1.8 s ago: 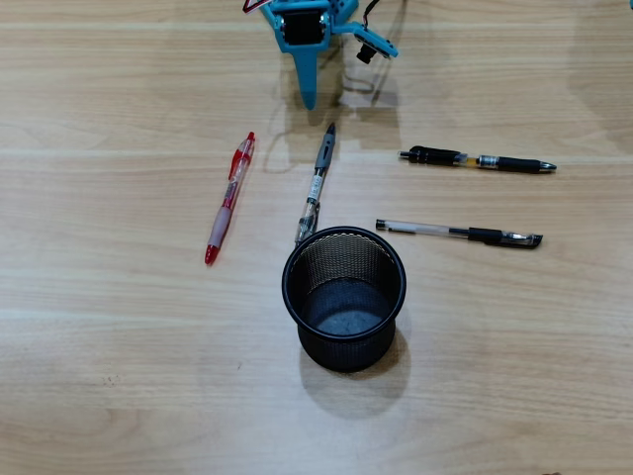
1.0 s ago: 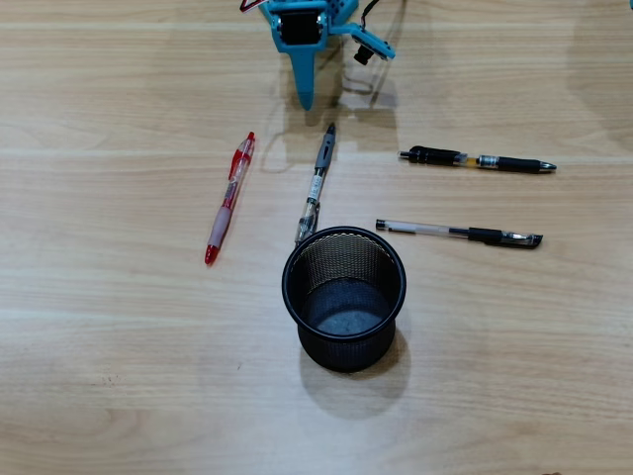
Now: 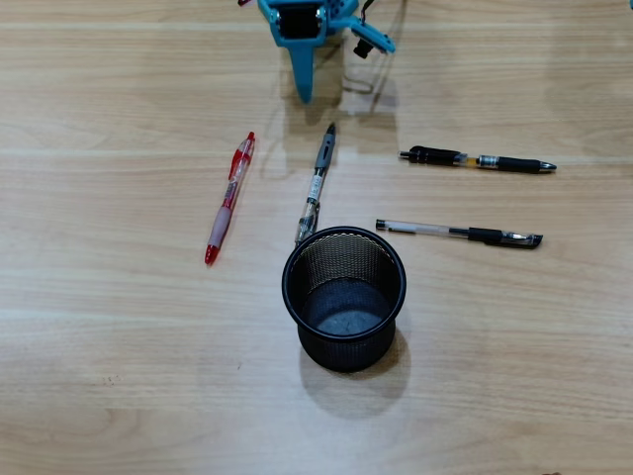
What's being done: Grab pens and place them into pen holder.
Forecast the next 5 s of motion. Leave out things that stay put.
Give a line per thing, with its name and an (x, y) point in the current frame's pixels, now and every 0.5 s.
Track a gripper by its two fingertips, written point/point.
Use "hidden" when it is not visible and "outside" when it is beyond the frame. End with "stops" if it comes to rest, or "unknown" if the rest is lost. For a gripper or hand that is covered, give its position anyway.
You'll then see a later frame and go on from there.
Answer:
black retractable pen: (478, 160) (478, 160) (478, 160) (478, 160) (478, 160) (478, 160) (478, 160) (478, 160) (479, 155) (455, 138) (415, 116)
blue robot gripper: (306, 102)/(306, 99) (299, 92)/(301, 89) (331, 83)/(333, 80) (419, 74)/(420, 71) (461, 85)/(460, 81) (480, 125)/(476, 115) (464, 168)/(469, 139) (462, 186)/(470, 145) (470, 172)/(475, 146) (444, 148)/(452, 136) (398, 128)/(414, 121)

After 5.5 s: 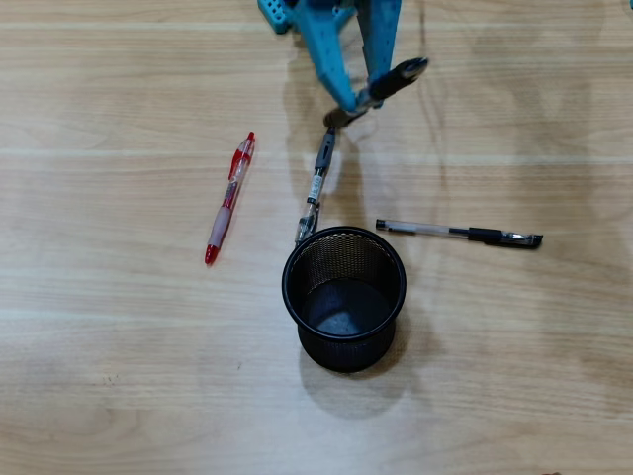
black retractable pen: (374, 94) (376, 206) (365, 286) (354, 314) (359, 312) stops
clear pen with black cap: (460, 234) (460, 234) (460, 234) (460, 234) (460, 234) (460, 234) (460, 234) (460, 234) (460, 234) (465, 214) (476, 211)
blue robot gripper: (351, 108)/(377, 106) (357, 223)/(383, 218) (350, 257)/(380, 251) (364, 246)/(381, 245) (383, 178)/(389, 178) (427, 147)/(431, 145) (466, 166)/(466, 163) (466, 217)/(463, 194) (448, 239)/(451, 201) (435, 215)/(440, 195) (440, 211)/(444, 197)

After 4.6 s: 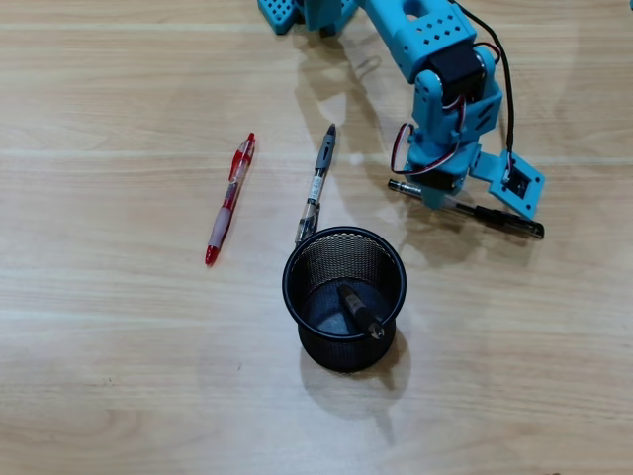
clear pen with black cap: (467, 209) (478, 212) (482, 134) (426, 101) (418, 158) (371, 237) (357, 295) (370, 282) stops
blue robot gripper: (433, 208)/(438, 194) (442, 212)/(446, 198) (430, 140)/(439, 129) (378, 120)/(397, 109) (385, 195)/(407, 191) (347, 249)/(371, 245) (325, 243)/(358, 237) (330, 189)/(342, 190) (325, 177)/(338, 178) (318, 175)/(336, 176) (311, 177)/(337, 176)

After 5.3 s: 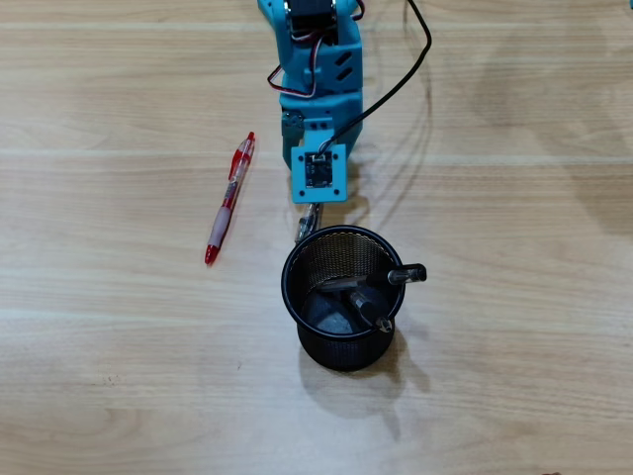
clear pen with grey grip: (316, 184) (324, 184) (335, 180) (337, 159) (341, 122) (356, 122) (376, 164) (368, 199) (360, 210) (398, 195) (409, 190)
blue robot gripper: (306, 180)/(339, 179) (316, 184)/(344, 182) (328, 182)/(344, 180) (328, 162)/(346, 160) (331, 125)/(352, 122) (344, 126)/(367, 121) (362, 169)/(387, 163) (356, 203)/(380, 197) (350, 214)/(370, 208) (335, 220)/(369, 210) (386, 190)/(400, 188)

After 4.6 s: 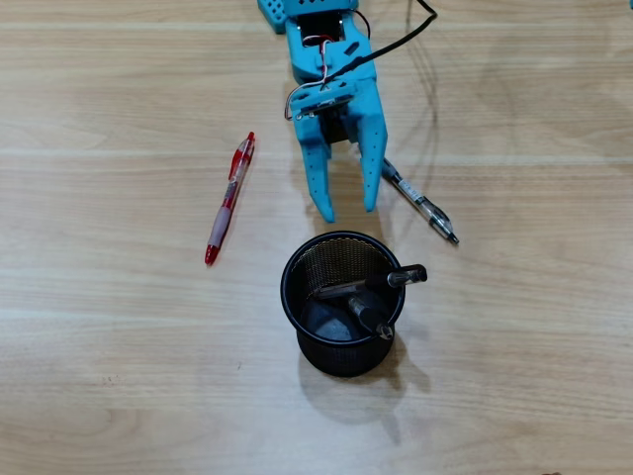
clear pen with grey grip: (408, 190) (409, 190) (409, 190) (409, 190) (409, 190) (423, 188) (418, 177) (403, 186) (361, 288) (342, 323) (342, 323)
blue robot gripper: (331, 221)/(369, 210) (400, 182)/(408, 182) (426, 158)/(432, 157) (406, 187)/(429, 172) (405, 204)/(428, 188) (416, 201)/(432, 188) (406, 192)/(427, 184) (387, 196)/(415, 191) (349, 254)/(382, 250) (334, 264)/(349, 265) (226, 173)/(234, 177)

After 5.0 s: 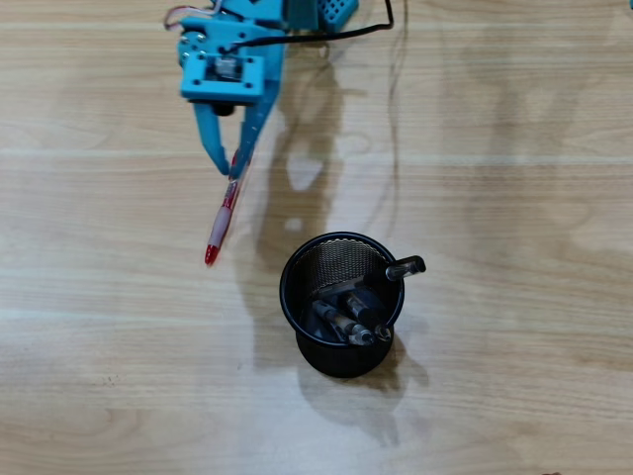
red pen: (230, 198) (230, 198) (230, 198) (225, 198) (221, 198) (228, 187) (321, 185) (369, 209) (347, 235) (332, 263) (344, 307)
blue robot gripper: (226, 173)/(234, 177) (220, 187)/(239, 188) (212, 197)/(238, 197) (208, 202)/(233, 202) (211, 203)/(230, 203) (217, 197)/(237, 199) (306, 198)/(330, 195) (356, 221)/(382, 218) (335, 237)/(364, 234) (316, 243)/(348, 239) (321, 227)/(341, 227)

